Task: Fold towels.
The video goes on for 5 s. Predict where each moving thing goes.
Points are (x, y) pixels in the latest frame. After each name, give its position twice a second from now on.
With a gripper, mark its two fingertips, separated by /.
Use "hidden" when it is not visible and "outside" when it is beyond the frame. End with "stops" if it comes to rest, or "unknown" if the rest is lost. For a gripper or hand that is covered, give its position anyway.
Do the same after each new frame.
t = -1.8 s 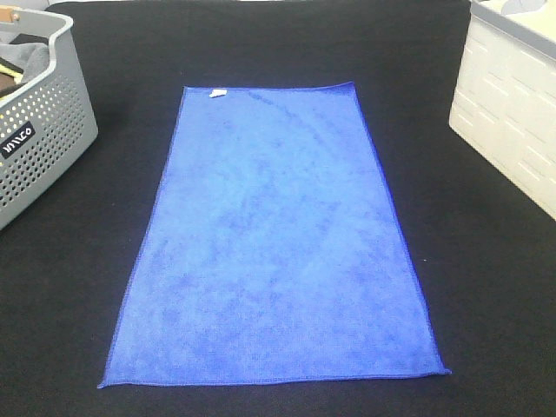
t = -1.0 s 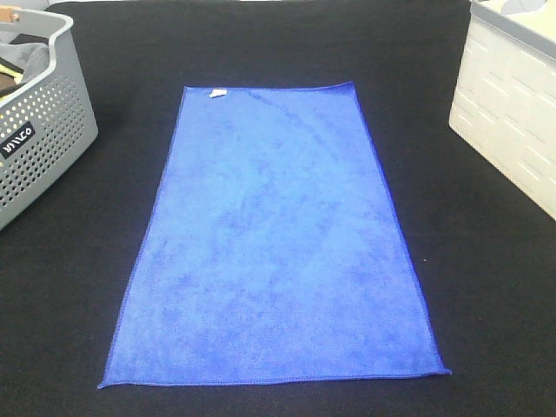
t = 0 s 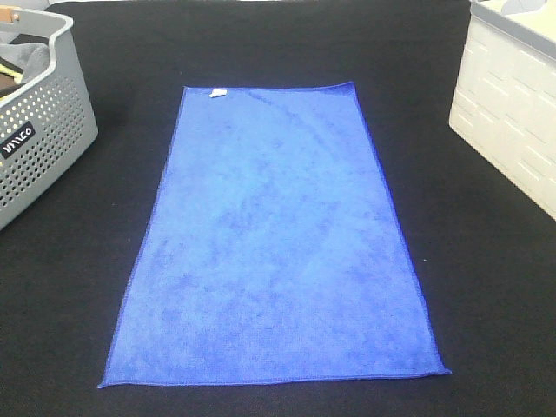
left gripper: outside outside outside outside outside outside (53, 273)/(11, 289) (109, 319)/(48, 339) (137, 322)/(81, 341) (153, 325)/(114, 338) (162, 334)/(148, 337)
right gripper: outside outside outside outside outside outside (478, 277)/(544, 300) (438, 295)/(498, 319) (394, 307)/(450, 331) (380, 320)/(420, 335) (389, 328)/(403, 332)

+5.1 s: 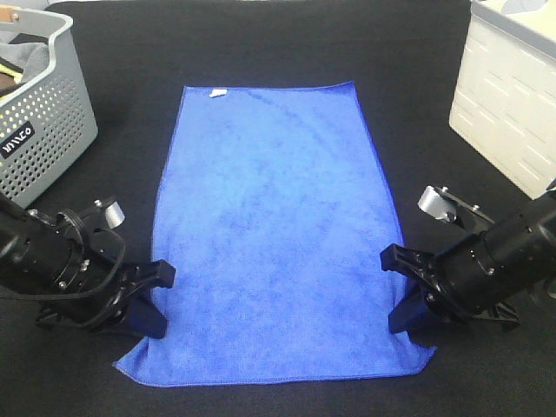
blue towel: (275, 243) (271, 232) (267, 220) (263, 208) (260, 181) (262, 154) (262, 153) (263, 163) stops
left gripper: (164, 336)/(157, 336) (154, 302)/(147, 303) (143, 269)/(137, 270) (135, 231)/(130, 233) (163, 144)/(158, 145) (175, 97)/(171, 98) (182, 94)/(173, 97) (197, 96)/(155, 105) (193, 122)/(147, 127) (170, 155)/(120, 166) (167, 182)/(120, 195)
right gripper: (391, 330)/(399, 331) (395, 297)/(402, 298) (399, 263)/(406, 264) (400, 225)/(406, 226) (358, 133)/(364, 133) (361, 99)/(366, 100) (351, 108)/(361, 111) (342, 108)/(377, 121) (352, 115)/(388, 131) (370, 137)/(407, 155) (363, 159)/(401, 176)

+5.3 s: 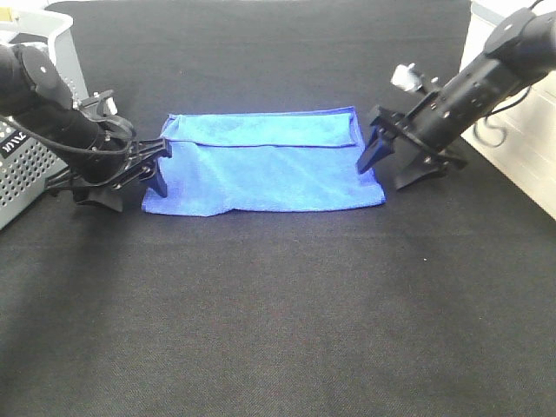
blue towel: (263, 163) (263, 163) (258, 165) (254, 201) (254, 211) (257, 188) stops
left gripper: (165, 196)/(121, 210) (168, 202)/(154, 204) (143, 203)/(137, 203) (118, 245)/(112, 245) (114, 231)/(108, 231) (135, 169)/(130, 169) (150, 172)/(143, 173) (169, 157)/(131, 169) (162, 159)/(108, 174) (167, 177)/(118, 193) (171, 186)/(146, 192)
right gripper: (359, 171)/(397, 188) (341, 183)/(375, 185) (358, 192)/(366, 191) (377, 233)/(383, 232) (383, 226)/(389, 226) (372, 178)/(378, 178) (363, 177)/(375, 179) (358, 167)/(395, 176) (366, 161)/(416, 172) (371, 160)/(424, 169) (372, 160)/(424, 168)

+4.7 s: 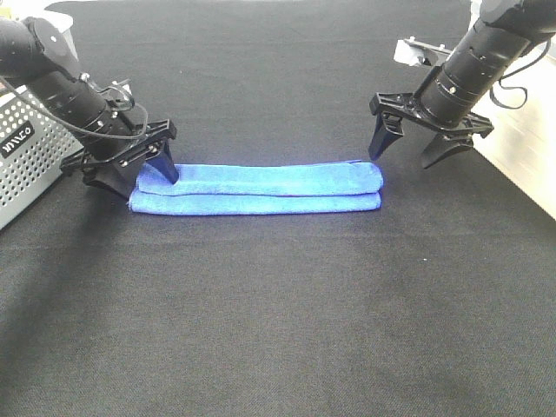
blue towel: (256, 189) (256, 189) (237, 184) (226, 176) (256, 182) (260, 185) stops
left gripper: (175, 182)/(129, 200) (168, 186)/(151, 187) (142, 162)/(133, 162) (161, 120)/(151, 121) (268, 149)/(260, 151) (334, 113)/(295, 134) (284, 35)/(240, 52) (214, 10)/(177, 31) (212, 19)/(174, 39) (197, 31)/(157, 46) outside
right gripper: (372, 160)/(424, 168) (372, 160)/(424, 168) (372, 159)/(424, 167) (371, 160)/(423, 168) (370, 160)/(421, 169) (366, 160)/(417, 171) (323, 121)/(373, 146) (216, 122)/(257, 150) (253, 151)/(288, 182) (300, 138)/(337, 169) (369, 83)/(422, 104)

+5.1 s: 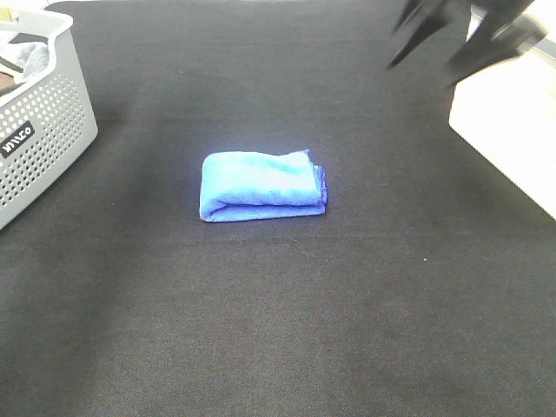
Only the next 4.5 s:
right gripper: (388, 67)/(447, 84) (477, 98)/(531, 114) outside outside outside outside outside outside outside outside

